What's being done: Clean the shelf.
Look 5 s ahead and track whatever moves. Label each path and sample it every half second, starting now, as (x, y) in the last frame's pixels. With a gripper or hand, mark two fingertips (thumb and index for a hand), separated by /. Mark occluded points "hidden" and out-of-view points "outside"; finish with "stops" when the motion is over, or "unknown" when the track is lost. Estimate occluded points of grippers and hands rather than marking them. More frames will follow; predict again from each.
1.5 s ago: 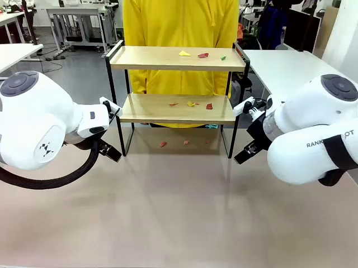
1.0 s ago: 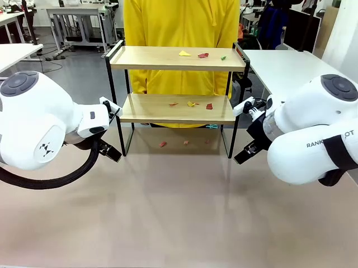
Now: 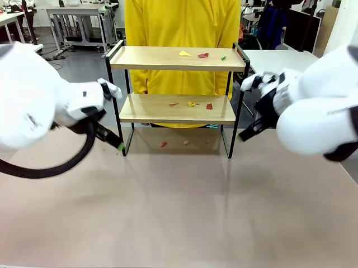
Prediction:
turquoise microfiber duster: (212, 126) (212, 126) (212, 126) (212, 126) (212, 126) (212, 126) (212, 126) (212, 126) (212, 124) (214, 113) (227, 97)
left gripper: (123, 149)/(121, 141) (101, 129)/(102, 119) (79, 110)/(84, 97) (75, 106)/(80, 91) (75, 105)/(81, 89) (74, 104)/(81, 88) (75, 102)/(82, 86) (74, 95)/(80, 81) (71, 89)/(78, 76) stops
right gripper: (238, 140)/(241, 135) (263, 128)/(264, 118) (288, 117)/(288, 101) (293, 112)/(292, 96) (293, 110)/(291, 94) (293, 107)/(289, 92) (292, 106)/(288, 91) (289, 98)/(286, 87) (291, 95)/(286, 84) stops

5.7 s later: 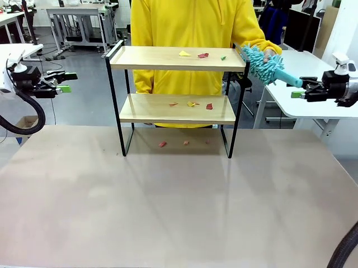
turquoise microfiber duster: (269, 67) (268, 69) (267, 68) (264, 67) stops
right gripper: (291, 95)/(286, 84) (291, 95)/(286, 84) (291, 95)/(286, 84) (298, 80)/(296, 71) (307, 61)/(308, 54) (296, 60)/(298, 52) (286, 59)/(288, 51) (275, 58)/(278, 49) (266, 79)/(269, 69) (266, 87)/(269, 76) (271, 87)/(272, 79)
hand on the right: (265, 61)/(271, 65) (264, 64)/(271, 66) (264, 63)/(270, 66) (260, 62)/(267, 65) stops

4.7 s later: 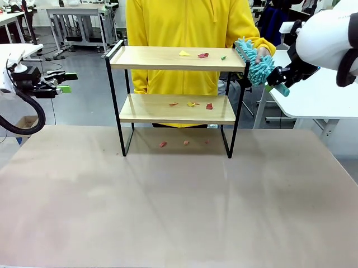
turquoise microfiber duster: (261, 67) (262, 66) (264, 71) (264, 71) (263, 71) (270, 76) (313, 105) (305, 159) (295, 168) (285, 176) (282, 178)
right gripper: (266, 89)/(269, 78) (274, 87)/(275, 79) (278, 87)/(278, 81) (278, 87)/(279, 82) (278, 88)/(279, 82) (290, 89)/(291, 83) (357, 103)/(356, 97) (357, 136)/(357, 131) (350, 144)/(349, 139) (342, 152)/(339, 146) (340, 154)/(337, 148)

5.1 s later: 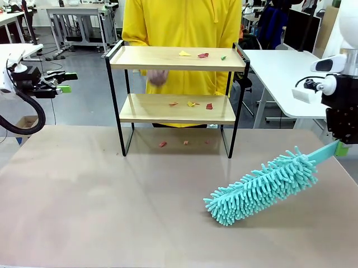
turquoise microfiber duster: (282, 178) (282, 178) (282, 178) (282, 178) (282, 178) (282, 178) (279, 175) (246, 157) (193, 131) (162, 118) (143, 84)
right gripper: (340, 154)/(337, 148) (340, 154)/(337, 148) (340, 154)/(337, 148) (340, 154)/(337, 148) (340, 154)/(337, 148) (340, 154)/(337, 148) (337, 152)/(335, 147) (308, 144)/(307, 138) (252, 133)/(252, 127) (207, 129)/(208, 123) (183, 102)/(185, 97)
hand on the left: (167, 76)/(162, 84) (162, 32)/(151, 41) (163, 32)/(152, 40) (162, 30)/(151, 39) (161, 33)/(152, 45) (159, 36)/(151, 48) (159, 36)/(151, 48) (159, 35)/(151, 46) (159, 34)/(150, 44) (158, 37)/(150, 48) (158, 32)/(150, 43)

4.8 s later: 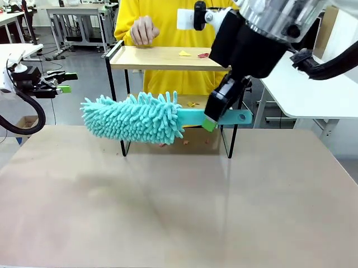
turquoise microfiber duster: (162, 117) (115, 33) (126, 7) (121, 25) (116, 42) (118, 44) (132, 44) (164, 44) (215, 45) (235, 47) (237, 44)
red paper scrap: (203, 55) (203, 55) (203, 55) (203, 55) (203, 55) (203, 55) (203, 55) (203, 55) hidden hidden (223, 145)
green paper scrap: hidden (223, 58) (223, 58) (223, 58) (223, 58) (223, 58) (223, 58) (223, 58) hidden (226, 109) (226, 109)
right gripper: (207, 129)/(208, 123) (147, 60)/(150, 57) (124, 22)/(129, 22) (118, 40)/(123, 40) (112, 58)/(117, 58) (113, 60)/(118, 60) (127, 60)/(132, 60) (162, 54)/(167, 54) (216, 65)/(221, 66) (241, 66)/(246, 66) (248, 59)/(253, 60)
hand on the left: (158, 32)/(150, 43) outside (163, 45)/(160, 50) outside outside outside outside outside outside outside outside

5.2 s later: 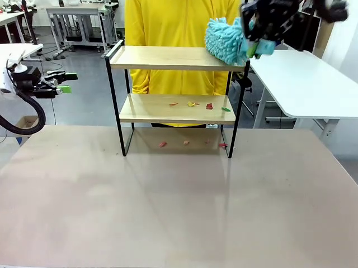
turquoise microfiber duster: (236, 42) (240, 34) (247, 99) (250, 173) (253, 188) stops
right gripper: (249, 56)/(255, 56) (284, 48)/(288, 45) (322, 101)/(322, 95) (314, 177)/(313, 171) (323, 187)/(322, 180) stops
hand on the left: outside outside outside outside outside outside (187, 89)/(183, 97) (213, 89)/(209, 96) (215, 89)/(210, 94) (216, 89)/(211, 93) (213, 93)/(208, 98)

